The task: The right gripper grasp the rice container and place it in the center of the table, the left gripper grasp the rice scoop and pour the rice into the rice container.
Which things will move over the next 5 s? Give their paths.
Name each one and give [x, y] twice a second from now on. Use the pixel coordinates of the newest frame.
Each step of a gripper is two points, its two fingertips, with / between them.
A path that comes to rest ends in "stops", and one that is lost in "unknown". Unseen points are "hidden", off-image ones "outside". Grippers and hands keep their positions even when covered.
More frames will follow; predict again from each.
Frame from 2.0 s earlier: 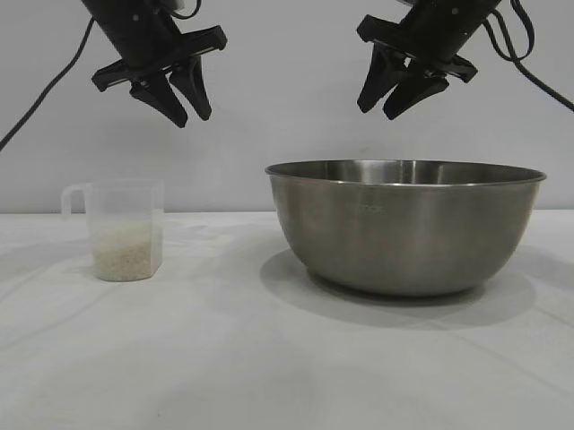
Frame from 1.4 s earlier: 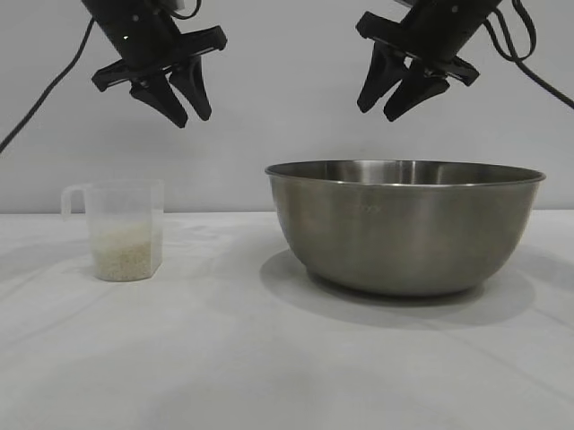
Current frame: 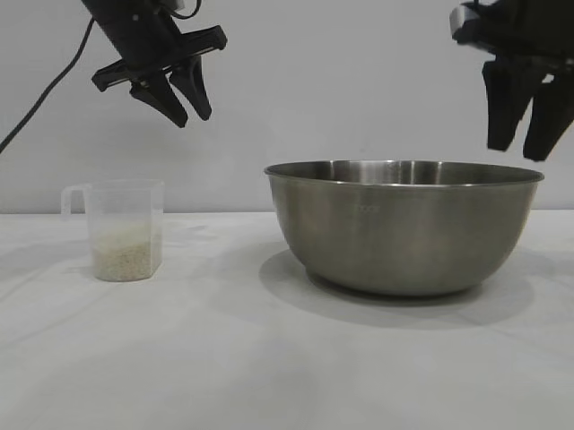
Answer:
stainless steel bowl: [404, 224] [393, 226] [348, 230] [335, 233] stops
robot's left gripper: [197, 128]/[211, 124] [197, 128]/[211, 124] [197, 128]/[211, 124] [197, 128]/[211, 124] [197, 128]/[211, 124] [197, 128]/[211, 124] [197, 127]/[211, 122] [195, 107]/[209, 102] [194, 109]/[208, 104] [189, 84]/[203, 80] [174, 96]/[189, 93]
robot's right gripper: [496, 159]/[522, 166] [496, 205]/[496, 205] [442, 202]/[442, 202] [419, 194]/[448, 204] [440, 122]/[471, 132] outside outside stops

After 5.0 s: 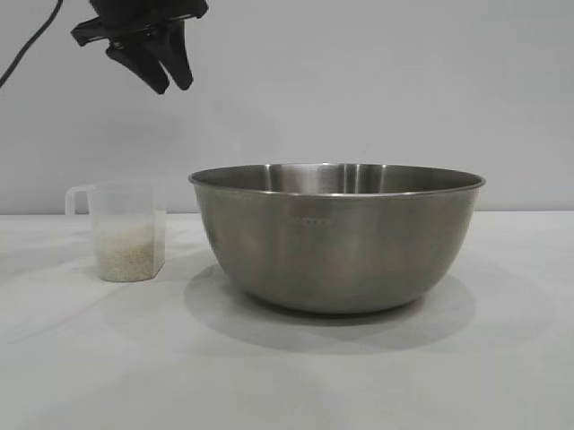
clear plastic measuring cup: [122, 228] [122, 228] [122, 228] [122, 228] [122, 228] [122, 228] [122, 228] [122, 228] [120, 229] [115, 231] [135, 143]
robot's left gripper: [178, 95]/[192, 92] [100, 56]/[117, 56] outside/[5, 113] outside [9, 203]/[35, 206] [6, 261]/[32, 264] [32, 254]/[57, 256] [55, 239]/[79, 240] [75, 227]/[84, 228] [97, 218]/[97, 218] [118, 120]/[118, 120]

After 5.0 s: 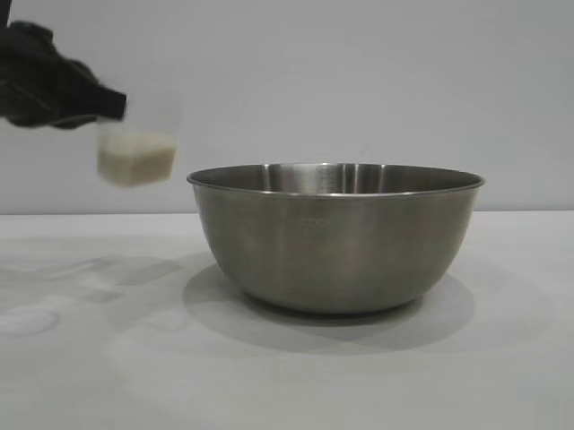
clear plastic measuring cup: [137, 135] [219, 68] [272, 88] [270, 92] [269, 93] [267, 96] [267, 99] [273, 97] [262, 82] [223, 55] [138, 129]
robot's left gripper: [122, 113]/[122, 113] [214, 31]/[214, 31] [286, 34]/[286, 34] [292, 44]/[292, 44] [301, 42]/[301, 42] [308, 43]/[308, 43] [317, 45]/[317, 45] [329, 45]/[329, 45] [304, 36]/[304, 36] [197, 34]/[197, 34] [68, 126]/[68, 126]

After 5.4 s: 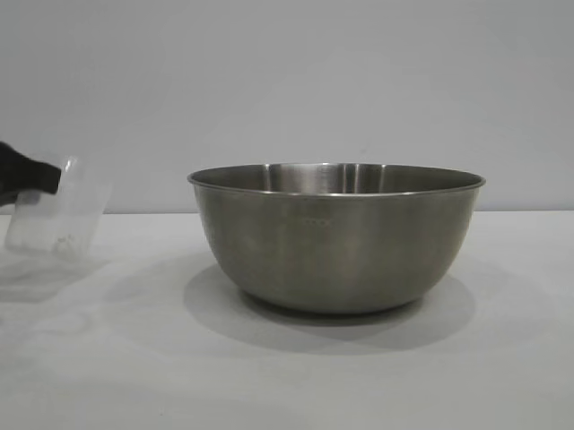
clear plastic measuring cup: [58, 207] [73, 234] stops
robot's left gripper: [28, 201]/[28, 201] [31, 233]/[36, 233] outside outside outside outside outside stops

